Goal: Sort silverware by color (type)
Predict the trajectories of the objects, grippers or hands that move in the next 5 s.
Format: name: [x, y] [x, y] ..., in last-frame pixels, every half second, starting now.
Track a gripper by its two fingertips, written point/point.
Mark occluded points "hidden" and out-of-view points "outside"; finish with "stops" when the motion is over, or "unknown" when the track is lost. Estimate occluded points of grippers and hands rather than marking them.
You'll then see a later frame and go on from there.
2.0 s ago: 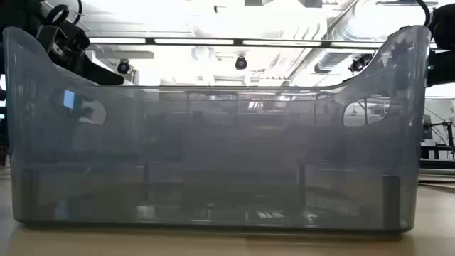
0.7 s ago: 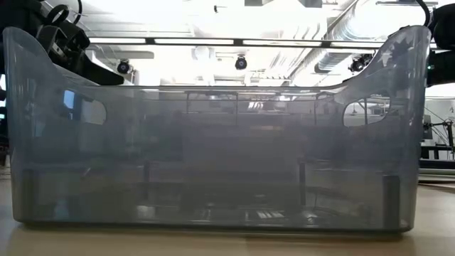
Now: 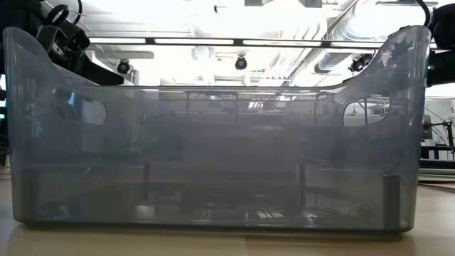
silver metal knife: hidden hidden hidden hidden hidden hidden hidden hidden hidden [357, 19] [298, 25]
robot's left gripper: [123, 82]/[123, 82] [123, 82]/[123, 82] [125, 76]/[125, 76] [126, 71]/[126, 71] [126, 70]/[126, 70] [126, 72]/[126, 72] [124, 81]/[124, 81] stops
robot's right gripper: [343, 84]/[343, 84] [343, 84]/[343, 84] [340, 65]/[340, 65] [347, 118]/[348, 118] [390, 122]/[382, 124] [400, 151]/[377, 146] [408, 175]/[387, 170] [390, 170]/[387, 169] [355, 107]/[354, 106] outside outside

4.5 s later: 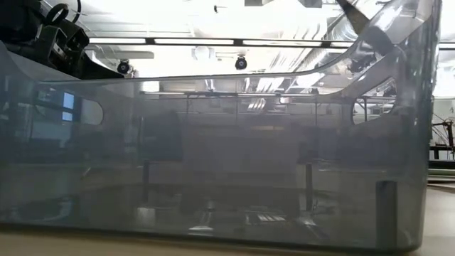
translucent gray plastic bin: [208, 148] [208, 148] [208, 148] [208, 148] [208, 148] [208, 148] [208, 148] [208, 148] [208, 148] [220, 149] [262, 149]
silver metal knife: [357, 19] [298, 25] [239, 31] [233, 68] hidden hidden hidden hidden hidden hidden hidden
robot's left gripper: [124, 81]/[124, 81] [124, 83]/[124, 83] [124, 85]/[124, 85] [124, 85]/[124, 85] [124, 87]/[124, 87] [124, 87]/[124, 87] [124, 87]/[124, 87] [122, 87]/[122, 87] [122, 99]/[122, 99] stops
robot's right gripper: outside outside outside [217, 54]/[217, 55] [219, 100]/[219, 100] [207, 125]/[208, 125] [203, 125]/[207, 126] [231, 74]/[232, 75] [251, 20]/[251, 20] [262, 112]/[262, 112] [298, 121]/[298, 121]

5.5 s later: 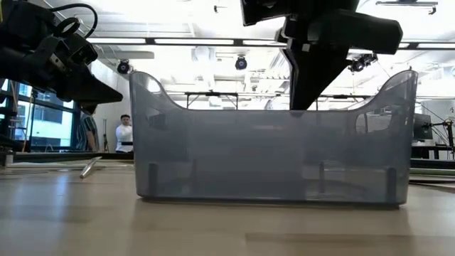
robot's left gripper: [122, 99]/[122, 99] [119, 97]/[119, 97] [117, 78]/[117, 78] [121, 85]/[121, 85] [124, 85]/[124, 85] [129, 94]/[129, 94] stops
robot's right gripper: [293, 116]/[293, 116] [309, 56]/[309, 56] [294, 34]/[294, 34] [292, 61]/[292, 61] [323, 111]/[323, 111] [342, 151]/[346, 150] [339, 166]/[343, 165] [340, 166]/[341, 166] [339, 157]/[339, 157] [314, 122]/[314, 122] [281, 93]/[281, 93]

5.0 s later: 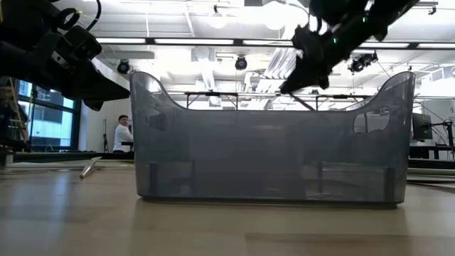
tan yellow knife: [300, 101] [299, 36] [307, 45] [315, 72] [313, 78] [302, 76] [271, 82] hidden hidden hidden hidden
robot's right gripper: [280, 89]/[280, 89] [267, 24]/[267, 24] [250, 45]/[250, 45] [268, 89]/[268, 89] [263, 94]/[263, 94] [259, 73]/[259, 73] [248, 98]/[248, 98] [243, 121]/[243, 121] [238, 133]/[238, 133] [233, 140]/[233, 140] [225, 127]/[228, 128]

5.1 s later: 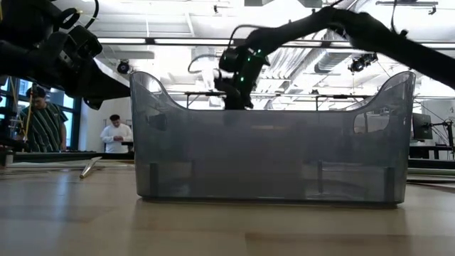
robot's left gripper: [132, 93]/[132, 93] [132, 93]/[132, 93] [131, 92]/[131, 91] [138, 86]/[138, 86] [136, 106]/[136, 106] [152, 106]/[152, 106] [143, 107]/[143, 107] [143, 109]/[143, 109] [139, 107]/[139, 107] stops
robot's right gripper: [224, 121]/[227, 122] [217, 106]/[217, 106] [237, 82]/[237, 82] [290, 70]/[290, 70] [301, 84]/[301, 84] [331, 102]/[331, 102] [412, 111]/[412, 111] outside outside outside outside

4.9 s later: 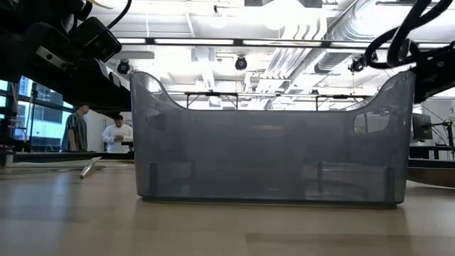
olive green knife: [446, 178] [448, 181] [450, 184] [451, 182] [451, 182] hidden [373, 11] [308, 66] [299, 81] [300, 103] [296, 110]
robot's right gripper: outside outside outside outside outside outside [368, 19]/[368, 20] [291, 79]/[291, 80] [285, 88]/[286, 88] [291, 114]/[291, 115] [277, 116]/[279, 120]

